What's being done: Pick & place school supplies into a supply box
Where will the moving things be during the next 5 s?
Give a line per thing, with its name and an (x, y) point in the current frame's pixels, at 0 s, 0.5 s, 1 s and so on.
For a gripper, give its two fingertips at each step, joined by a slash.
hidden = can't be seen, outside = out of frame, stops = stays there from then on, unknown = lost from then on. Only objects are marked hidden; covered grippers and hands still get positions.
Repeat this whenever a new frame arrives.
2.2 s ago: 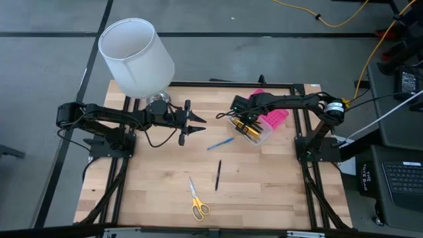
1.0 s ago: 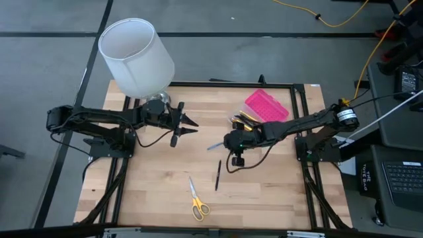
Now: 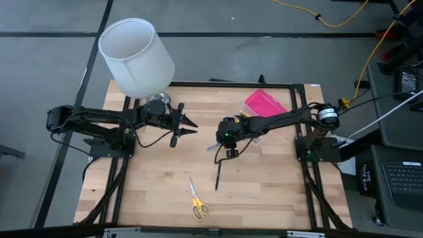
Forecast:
blue pen: (221, 143) (221, 143) (221, 143) (221, 142) (224, 143) (230, 135) (236, 127) (241, 129) (241, 122) (247, 118) (251, 116)
robot's left gripper: (198, 127)/(197, 132) (195, 130)/(195, 134) (194, 132)/(194, 136) (195, 138)/(194, 142) stops
robot's right gripper: (222, 144)/(221, 138) (222, 146)/(221, 140) (222, 147)/(221, 143) (223, 144)/(223, 143) (225, 145)/(225, 145) (225, 139)/(225, 138) (234, 127)/(234, 126) (237, 127)/(237, 126) (238, 121)/(238, 120) (245, 113)/(246, 112) (252, 116)/(253, 116)

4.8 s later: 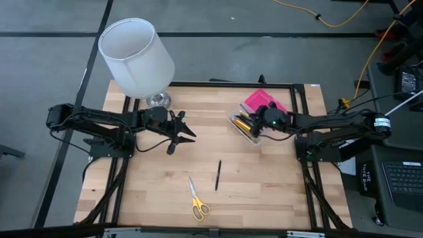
robot's left gripper: (196, 137)/(195, 141) (196, 137)/(195, 141) (196, 137)/(195, 141) (196, 137)/(195, 141) (196, 137)/(195, 141) (196, 137)/(195, 140) (193, 159)/(193, 159) (195, 182)/(195, 182) (200, 194)/(199, 194) stops
robot's right gripper: (249, 115)/(250, 115) (252, 118)/(253, 118) (247, 125)/(248, 125) (246, 128)/(248, 126) (246, 123)/(248, 121) (243, 130)/(243, 130) (242, 133)/(243, 131) stops

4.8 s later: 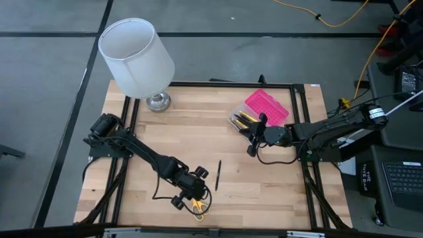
robot's left gripper: (200, 194)/(198, 196) (203, 188)/(200, 192) (203, 189)/(199, 196) (203, 204)/(198, 211) (203, 204)/(198, 210) (201, 207)/(196, 212) (203, 209)/(197, 212) (205, 208)/(199, 210) (202, 213)/(196, 214) (200, 211)/(194, 214) (204, 202)/(200, 207)
robot's right gripper: (239, 132)/(240, 131) (240, 132)/(240, 131) (240, 131)/(240, 129) (239, 134)/(240, 133) (234, 140)/(234, 139) (234, 143)/(235, 142) stops

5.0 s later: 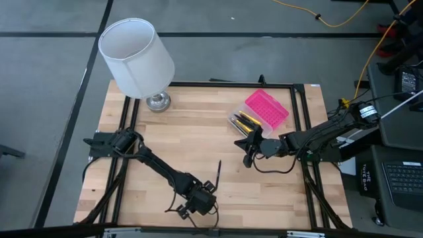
yellow-handled scissors: hidden hidden hidden hidden (204, 193) (205, 187) (206, 178) (208, 169) (208, 160) (208, 154) (209, 151)
robot's left gripper: (204, 202)/(200, 207) (204, 201)/(200, 206) (204, 203)/(202, 205) (207, 200)/(205, 202) (208, 193)/(205, 195) (211, 195)/(209, 197) (208, 189)/(206, 192) (212, 168)/(210, 171) (210, 161)/(208, 163) (212, 150)/(210, 153) (213, 149)/(211, 152)
robot's right gripper: (234, 143)/(235, 143) (234, 143)/(235, 143) (235, 145)/(235, 144) (235, 145)/(235, 144) (234, 149)/(235, 148) (238, 161)/(238, 160) (240, 165)/(240, 164) (236, 158)/(236, 157) (228, 151)/(229, 150) (227, 143)/(227, 142) (227, 143)/(227, 141)

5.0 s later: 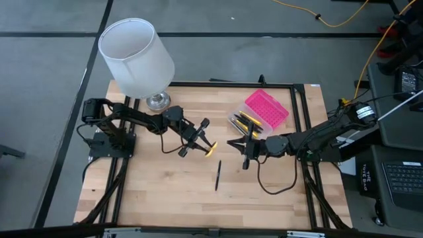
yellow-handled scissors: (209, 151) (209, 151) (208, 156) (208, 156) (208, 156) (208, 155) (208, 154) (211, 151) (214, 148) (226, 134) (237, 125)
robot's left gripper: (213, 149)/(211, 152) (213, 149)/(211, 152) (211, 154)/(208, 157) (210, 155)/(208, 158) (210, 155)/(208, 157) (212, 153)/(210, 156) (214, 150)/(208, 158) (213, 146)/(208, 153) (211, 138)/(205, 145) (215, 133)/(212, 138) (219, 128)/(219, 129)
robot's right gripper: (227, 143)/(227, 141) (226, 148)/(227, 144) (224, 151)/(223, 142) (214, 154)/(212, 145) (212, 155)/(211, 148) (211, 148)/(211, 146) (211, 146)/(211, 144) (211, 146)/(211, 144) (217, 145)/(217, 143) (228, 131)/(229, 129) (238, 120)/(239, 118)

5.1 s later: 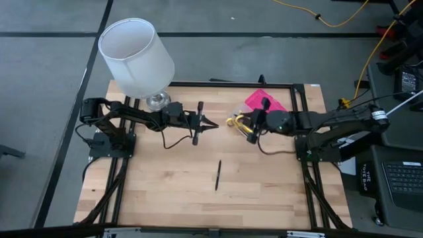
yellow-handled scissors: (239, 124) (246, 119) (249, 118) (250, 120) (249, 121) (249, 121) (248, 122) (247, 123) stops
robot's left gripper: (219, 127)/(219, 127) (219, 128)/(219, 129) (219, 128)/(219, 129) (219, 128)/(219, 129) (219, 128)/(219, 129) (219, 128)/(219, 129) (219, 128)/(219, 129) (219, 128)/(219, 129) (219, 128)/(219, 129) (219, 132)/(219, 132) (214, 139)/(214, 139)
robot's right gripper: (240, 117)/(240, 116) (246, 108)/(247, 107) (250, 106)/(251, 105) (247, 110)/(248, 109) (246, 113)/(247, 112) (245, 115)/(246, 113) (246, 115)/(247, 113) (247, 114)/(248, 112) (243, 115)/(243, 113) (235, 126)/(235, 126) (231, 131)/(231, 131)

